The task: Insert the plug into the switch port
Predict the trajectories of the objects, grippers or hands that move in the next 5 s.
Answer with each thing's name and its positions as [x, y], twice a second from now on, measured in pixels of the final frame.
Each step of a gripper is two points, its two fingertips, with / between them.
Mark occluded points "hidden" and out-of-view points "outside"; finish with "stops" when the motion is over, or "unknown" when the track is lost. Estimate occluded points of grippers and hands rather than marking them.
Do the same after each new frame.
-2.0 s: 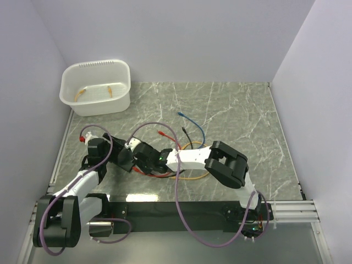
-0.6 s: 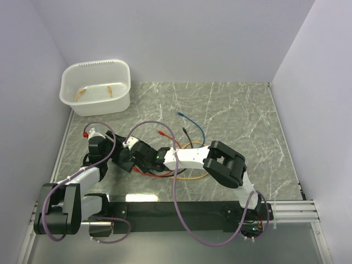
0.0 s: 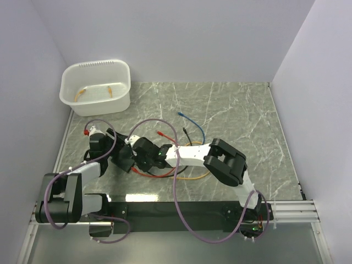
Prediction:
black network switch: [124, 156] [129, 153] [131, 152] [131, 153] [131, 154] [131, 154] [130, 154] [130, 153] [130, 153] [129, 153] [131, 151]
black ethernet cable: [176, 160] [179, 158] [180, 157] [180, 158] [180, 158] [180, 158] [180, 158] [180, 158] [180, 157] [180, 157] [181, 154]
red ethernet cable: [164, 159] [166, 154] [167, 152] [167, 152] [167, 153] [167, 153] [166, 154] [166, 154] [166, 155] [166, 156] [167, 151]
robot's left gripper: [120, 146]/[128, 137] [123, 143]/[130, 135] [125, 144]/[132, 136] stops
robot's right gripper: [140, 167]/[141, 166] [145, 161]/[146, 161] [148, 159]/[149, 159] [147, 164]/[148, 163] [146, 164]/[147, 164] [146, 164]/[147, 163] [145, 165]/[146, 164] [145, 164]/[145, 163] [143, 164]/[144, 163] [143, 163]/[144, 162] [147, 158]/[147, 157]

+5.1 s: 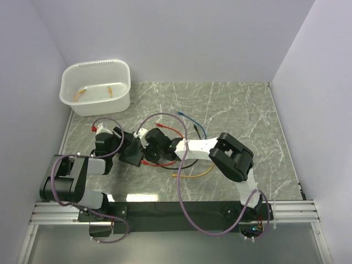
black network switch: [132, 150] [134, 149] [135, 147] [134, 145] [134, 141] stops
blue ethernet cable: [193, 137] [193, 137] [193, 137] [192, 137] [192, 137] [192, 137] [192, 137] [192, 137] [193, 139] [197, 150] [191, 150]
robot's left gripper: [127, 142]/[135, 135] [131, 140]/[138, 133] [130, 138]/[137, 132] [135, 135]/[142, 128] [136, 138]/[143, 131] [131, 134]/[139, 126] [126, 133]/[134, 126] [126, 135]/[134, 128] [126, 137]/[135, 130] [126, 137]/[135, 130] [132, 135]/[139, 131]
robot's right gripper: [147, 158]/[148, 157] [149, 157]/[149, 156] [148, 155]/[149, 154] [144, 153]/[144, 152] [139, 149]/[143, 145] [147, 140]/[152, 136] [164, 140]/[173, 136] [164, 158]/[172, 151] [166, 158]/[172, 153] [169, 154]/[170, 153] [155, 146]/[156, 145]

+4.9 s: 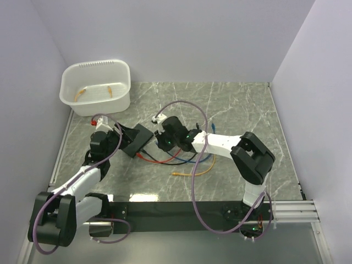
blue ethernet cable: [193, 151] [183, 148] [179, 147] [180, 147] [179, 148] [180, 147] [182, 145] [184, 145] [186, 145] [188, 145] [189, 144]
robot's left gripper: [131, 135]/[138, 130] [134, 134]/[140, 132] [137, 133]/[141, 134] [136, 133]/[141, 134] [136, 134]/[141, 134] [129, 136]/[135, 132] [128, 129]/[136, 124] [121, 127]/[129, 121] [123, 132]/[130, 126] [125, 129]/[131, 124] [128, 132]/[134, 127]
robot's right gripper: [159, 146]/[160, 146] [147, 144]/[147, 143] [147, 145]/[147, 144] [146, 146]/[146, 146] [148, 148]/[148, 147] [150, 144]/[151, 143] [153, 141]/[153, 141] [155, 138]/[156, 138] [159, 140]/[160, 139] [159, 134]/[160, 134] [156, 136]/[157, 135]

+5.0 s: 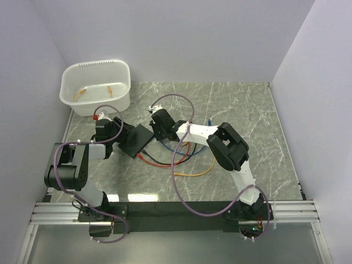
blue ethernet cable: [189, 144] [187, 144] [192, 145] [191, 153] [188, 154] [185, 155] [183, 156] stops
robot's right gripper: [156, 136]/[157, 136] [156, 138]/[157, 138] [163, 136]/[164, 135] [158, 152]/[159, 151] [152, 151]/[153, 150] [150, 151]/[151, 150] [150, 153]/[151, 153] [150, 152]/[151, 152] [148, 153]/[149, 152] [149, 152]/[150, 151] [149, 150]/[150, 149]

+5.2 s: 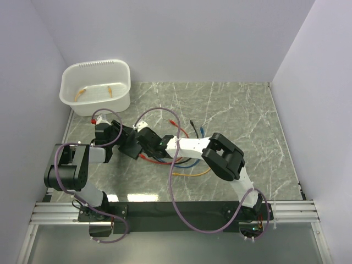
blue ethernet cable: [181, 155] [181, 153] [182, 152] [182, 151] [182, 148] [181, 145] [181, 145] [181, 144] [181, 140] stops
robot's left gripper: [128, 134]/[132, 129] [127, 134]/[132, 129] [127, 133]/[132, 128] [128, 133]/[133, 128] [129, 132]/[134, 128] [134, 130]/[139, 126] [135, 133]/[140, 129] [143, 140]/[148, 136] [141, 136]/[147, 131] [129, 129]/[135, 124] [126, 133]/[132, 128]
robot's right gripper: [150, 150]/[150, 149] [150, 149]/[151, 149] [149, 149]/[150, 148] [149, 149]/[150, 149] [149, 150]/[150, 149] [150, 150]/[151, 150] [151, 150]/[152, 149] [150, 148]/[150, 147] [149, 145]/[153, 140] [149, 150]/[155, 145] [153, 149]/[154, 148]

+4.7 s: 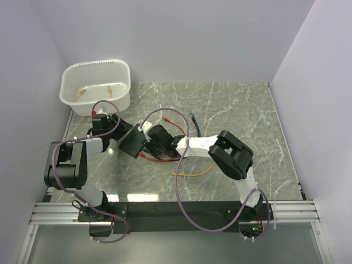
black ethernet cable: [178, 145] [178, 145] [178, 145] [178, 144] [177, 143] [174, 145] [170, 150] stops
red ethernet cable: [169, 145] [169, 144] [169, 143] [168, 142] [167, 142] [164, 145] [161, 149] stops
blue ethernet cable: [179, 140] [179, 141] [179, 142] [179, 142] [178, 142] [176, 143] [173, 146] stops
robot's right gripper: [151, 151]/[156, 146] [153, 149]/[153, 149] [152, 148]/[152, 148] [151, 146]/[151, 146] [150, 146]/[150, 146] [145, 151]/[145, 151] [142, 152]/[144, 149] [146, 144]/[152, 136] [172, 160]/[181, 153] [178, 172]/[188, 164] [178, 177]/[188, 169]

